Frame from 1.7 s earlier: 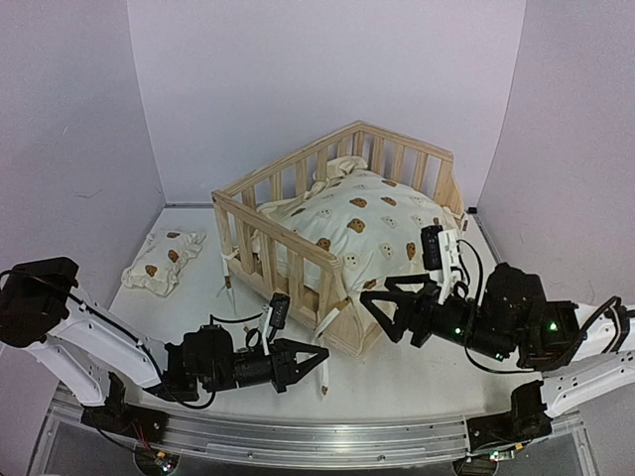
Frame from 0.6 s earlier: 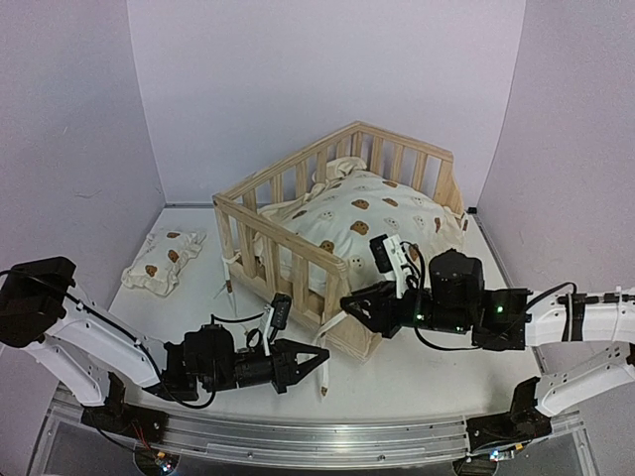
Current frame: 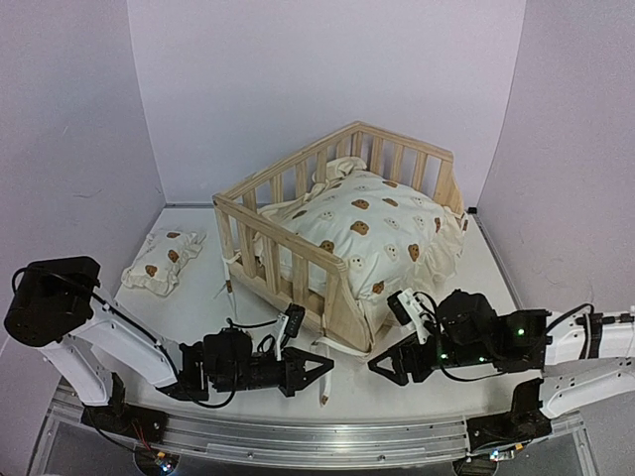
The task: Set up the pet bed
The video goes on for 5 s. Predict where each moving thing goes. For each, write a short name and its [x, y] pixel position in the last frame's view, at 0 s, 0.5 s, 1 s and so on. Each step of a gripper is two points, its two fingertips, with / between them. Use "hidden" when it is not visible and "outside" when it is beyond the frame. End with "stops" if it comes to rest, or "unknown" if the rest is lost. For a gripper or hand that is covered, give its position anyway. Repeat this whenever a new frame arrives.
robot's left gripper: [331, 364]/[332, 364] [334, 364]/[334, 364] [334, 363]/[334, 363] [325, 361]/[330, 364] [309, 339]/[324, 369] [332, 332]/[337, 361] [340, 335]/[340, 345] [341, 340]/[341, 341] [338, 340]/[338, 341] [337, 337]/[337, 338] [340, 341]/[340, 342]
robot's right gripper: [370, 366]/[389, 354] [342, 405]/[354, 385] [323, 403]/[333, 387] [340, 378]/[340, 378] [353, 378]/[354, 378] [350, 380]/[350, 380] [349, 380]/[349, 380] [349, 348]/[350, 348] [332, 324]/[332, 324] stops

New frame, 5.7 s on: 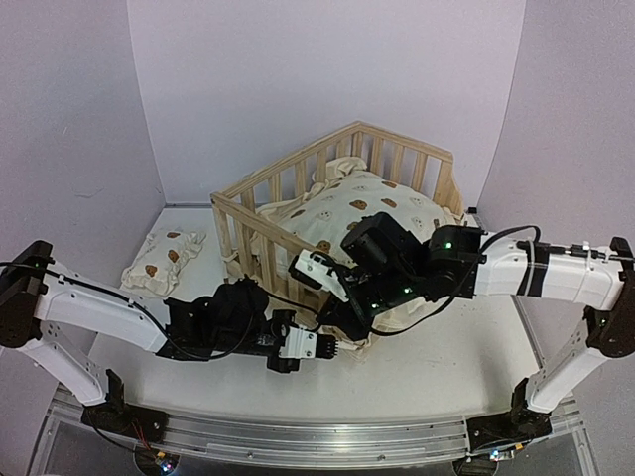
robot's right gripper: [320, 318]/[320, 318] [316, 323]/[317, 322] [323, 318]/[326, 314] [327, 320]/[337, 311] [340, 342]/[341, 340] [331, 329]/[331, 329] [327, 337]/[327, 337] [330, 346]/[336, 341] [346, 377]/[360, 343] [334, 379]/[338, 332] [301, 372]/[314, 328]

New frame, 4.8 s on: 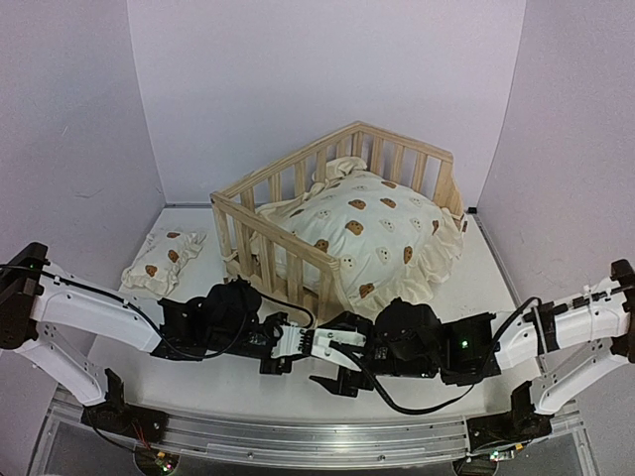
robot's right gripper: [313, 375]/[321, 329] [308, 376]/[326, 333] [324, 384]/[341, 338] [300, 383]/[318, 337] [312, 388]/[332, 341] [308, 390]/[324, 343] [295, 376]/[312, 330] [300, 376]/[316, 343] [314, 376]/[335, 335] [344, 405]/[349, 368] [321, 387]/[329, 355]

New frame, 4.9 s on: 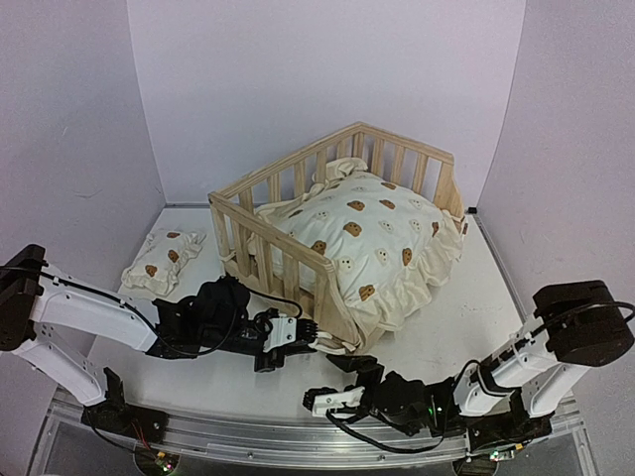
robot's right gripper: [322, 389]/[329, 357] [309, 375]/[324, 340] [299, 367]/[316, 333] [297, 359]/[308, 336] [316, 385]/[319, 369] [341, 403]/[345, 373] [335, 370]/[344, 338] [326, 375]/[342, 348] [347, 374]/[370, 329] [338, 409]/[344, 375] [313, 395]/[325, 358]

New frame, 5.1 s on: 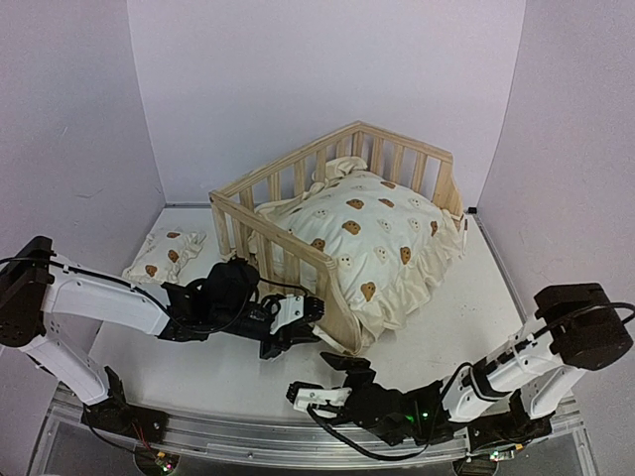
robot's left gripper: [318, 336]/[318, 337] [318, 336]/[318, 337] [318, 337]/[318, 337] [320, 337]/[320, 338] [320, 345]/[320, 346] [319, 348]/[319, 349] [318, 344]/[318, 345] [319, 340]/[319, 350] [275, 331]/[290, 368] [301, 327]/[315, 359] [287, 312]/[288, 313]
robot's right gripper: [311, 389]/[324, 354] [314, 375]/[329, 343] [312, 381]/[326, 347] [312, 396]/[335, 367] [308, 382]/[338, 358] [302, 367]/[329, 349] [307, 349]/[317, 343] [331, 356]/[332, 356] [339, 368]/[340, 368] [340, 364]/[341, 364] [360, 388]/[361, 387]

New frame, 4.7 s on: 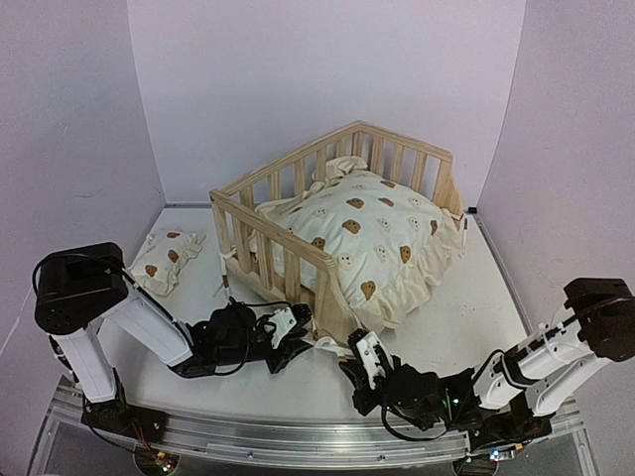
robot's left gripper: [307, 332]/[312, 343] [295, 312]/[296, 313] [281, 312]/[282, 313] [269, 336]/[269, 336] [242, 340]/[259, 344] [238, 327]/[254, 330] [231, 323]/[248, 328] [224, 320]/[243, 326] [222, 318]/[242, 324] [214, 317]/[236, 321] [191, 296]/[216, 291]
robot's right gripper: [341, 364]/[342, 364] [378, 398]/[379, 397] [409, 366]/[410, 366] [406, 372]/[407, 372] [392, 341]/[421, 330] [380, 337]/[400, 340] [379, 326]/[394, 330] [388, 337]/[388, 337] [403, 344]/[403, 344] [412, 353]/[412, 352] [409, 346]/[410, 346]

